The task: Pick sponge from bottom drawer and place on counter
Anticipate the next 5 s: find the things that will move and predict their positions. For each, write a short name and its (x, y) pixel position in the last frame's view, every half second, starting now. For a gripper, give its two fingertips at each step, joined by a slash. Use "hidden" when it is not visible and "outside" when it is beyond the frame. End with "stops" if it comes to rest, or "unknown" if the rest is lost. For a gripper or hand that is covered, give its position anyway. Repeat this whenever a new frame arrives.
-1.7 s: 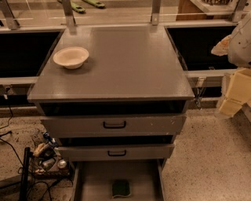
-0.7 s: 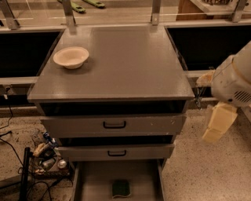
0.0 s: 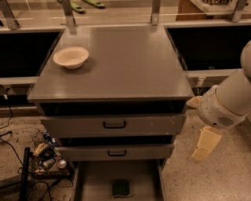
robot gripper: (187, 103)/(194, 160) (185, 108)/(188, 163) (184, 110)/(184, 164) (182, 112)/(180, 165) (176, 119)/(174, 169) (170, 130)/(170, 179) (169, 133)/(168, 181) (168, 136)/(166, 182) (167, 138)/(164, 184) (165, 140)/(162, 185) (161, 144)/(158, 187)

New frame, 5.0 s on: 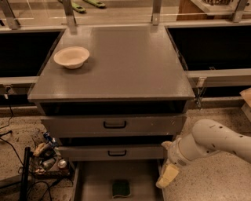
robot gripper: (161, 144)/(158, 187) (156, 149)/(155, 190) (154, 152)/(152, 192) (153, 153)/(151, 192) (152, 154)/(150, 193) (151, 158)/(149, 195) (150, 168)/(148, 199) (149, 169)/(149, 199) (147, 170)/(150, 199) (146, 170)/(149, 199) (147, 169)/(147, 199)

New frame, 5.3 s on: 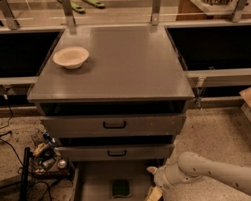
robot gripper: (147, 169)/(147, 199) (141, 168)/(138, 199) (139, 168)/(135, 199) (136, 168)/(130, 199) (134, 169)/(126, 199) (132, 170)/(122, 199) (131, 170)/(120, 199) (129, 171)/(119, 199) (127, 172)/(116, 199) (126, 174)/(115, 199) (126, 174)/(115, 199)

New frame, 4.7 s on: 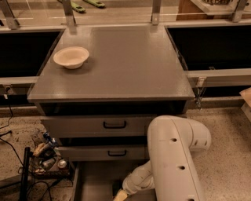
green sponge: (121, 188) (121, 188) (121, 188) (121, 188) (121, 188) (121, 188) (121, 188) (121, 189) (120, 192) stops
robot gripper: (126, 174)/(115, 199) (126, 174)/(115, 199) (127, 175)/(115, 199) (126, 175)/(114, 199) (124, 178)/(113, 199) (124, 178)/(113, 199) (123, 179)/(113, 199) (121, 182)/(112, 199) (118, 188)/(113, 197) stops

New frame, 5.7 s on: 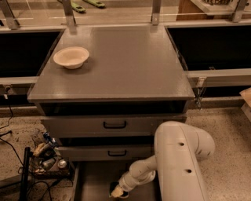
green sponge: (119, 190) (119, 189) (121, 188) (125, 188) (125, 190) (129, 187) (133, 182) (136, 177) (139, 175) (142, 176) (145, 176)
robot gripper: (116, 185)/(112, 195) (116, 184)/(111, 194) (118, 183)/(114, 193) (122, 183)/(117, 193) (122, 185)/(118, 195) (126, 182)/(121, 192) (130, 177)/(124, 187) (134, 169)/(127, 182) (137, 167)/(130, 181) (141, 166)/(133, 181) (144, 166)/(136, 182)

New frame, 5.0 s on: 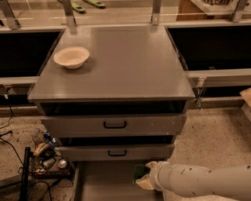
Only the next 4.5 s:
green sponge: (145, 176) (146, 174) (146, 171) (149, 165) (151, 159) (156, 152) (164, 135) (168, 130) (173, 117) (175, 103)
robot gripper: (144, 166)/(136, 182) (145, 164)/(136, 179) (145, 162)/(137, 176) (148, 156)/(139, 170) (150, 150)/(142, 164) (155, 142)/(146, 157) (164, 125)/(153, 141) (168, 121)/(157, 136) (174, 108)/(162, 124) (177, 92)/(164, 110)

